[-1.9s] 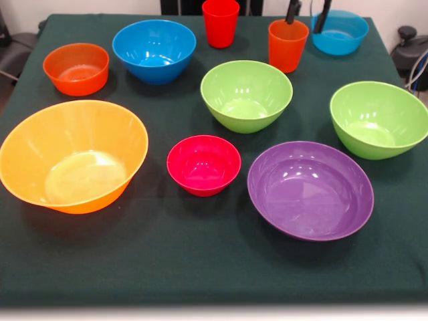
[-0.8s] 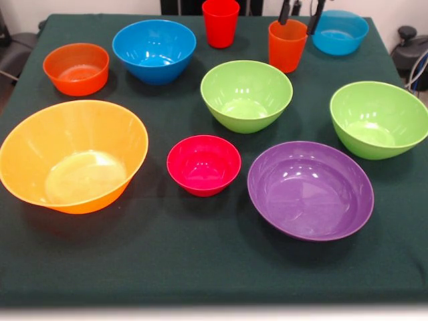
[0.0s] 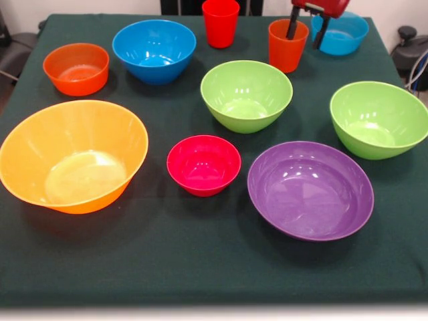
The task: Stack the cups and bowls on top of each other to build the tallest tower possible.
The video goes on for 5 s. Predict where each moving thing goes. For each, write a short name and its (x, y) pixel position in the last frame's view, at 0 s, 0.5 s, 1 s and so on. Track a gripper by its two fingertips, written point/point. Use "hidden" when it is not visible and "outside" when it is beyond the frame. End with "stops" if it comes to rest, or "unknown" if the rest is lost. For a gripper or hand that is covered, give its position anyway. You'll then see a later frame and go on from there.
orange cup: (288, 45) (292, 41) (292, 37) (289, 33) (282, 33) (287, 29) (300, 15) (299, 14) (300, 14) (299, 5) (275, 5)
robot gripper: (290, 39)/(316, 48) (292, 32)/(315, 42) (292, 34)/(314, 43) (292, 33)/(308, 43) (289, 32)/(302, 40) (294, 25)/(307, 33) (309, 9)/(322, 16) (309, 8)/(323, 14) (310, 7)/(323, 13) (310, 0)/(323, 2) (286, 1)/(300, 2)

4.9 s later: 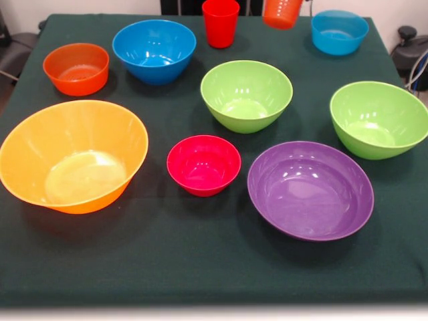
orange cup: (283, 4) (245, 7) (210, 10) (194, 16) (187, 20) (185, 21) (185, 24) (183, 27) (172, 30) (172, 29) (213, 12)
robot gripper: (294, 0)/(308, 1) (255, 3)/(269, 6) (220, 6)/(233, 11) (204, 12)/(217, 16) (197, 16)/(211, 20) (196, 17)/(209, 21) (196, 20)/(209, 25) (194, 23)/(208, 28) (184, 27)/(198, 31) (184, 24)/(199, 28) (208, 8)/(223, 13)

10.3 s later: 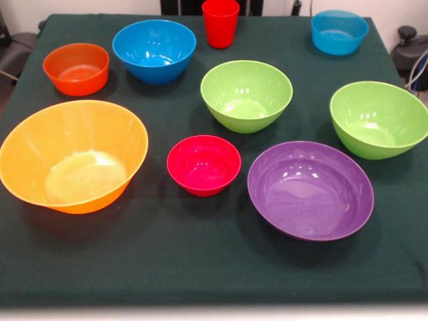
orange cup: hidden hidden (235, 0) (232, 0) (231, 0) (229, 1) (228, 1) stops

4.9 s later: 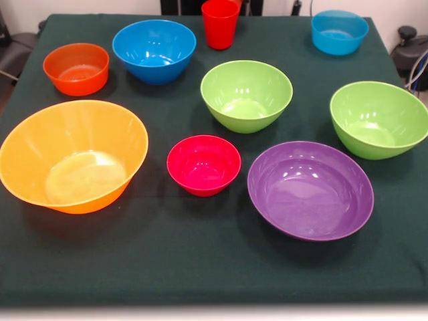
orange cup: (228, 1) (220, 2) (214, 4) (211, 2) (211, 1) (206, 0) (192, 0) (180, 2) (166, 3) (143, 8) (127, 25)
red cup: (220, 24) (217, 31) (217, 55) (209, 57) stops
robot gripper: outside outside outside outside outside outside outside outside outside (149, 3)/(164, 6) (141, 20)/(157, 23)

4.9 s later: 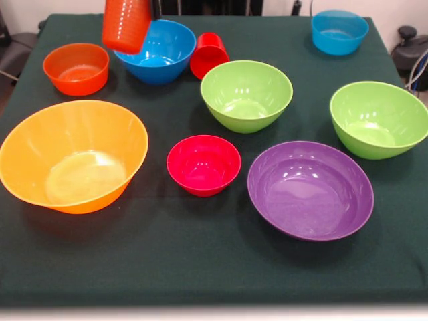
orange cup: (127, 22) (125, 54) (128, 73) (121, 72) (109, 72) (102, 81) (98, 71) (91, 57) (87, 53) (92, 73) (94, 91)
large yellow-orange bowl: (74, 156) (74, 156) (74, 156) (74, 156) (73, 159) (65, 168) (64, 170) stops
robot gripper: (142, 16)/(157, 19) (139, 51)/(154, 54) (141, 71)/(156, 74) (134, 70)/(148, 72) (123, 71)/(137, 72) (116, 80)/(130, 82) (113, 69)/(127, 71) (107, 55)/(122, 57) (104, 52)/(119, 53) (108, 70)/(123, 72) (109, 89)/(124, 91)

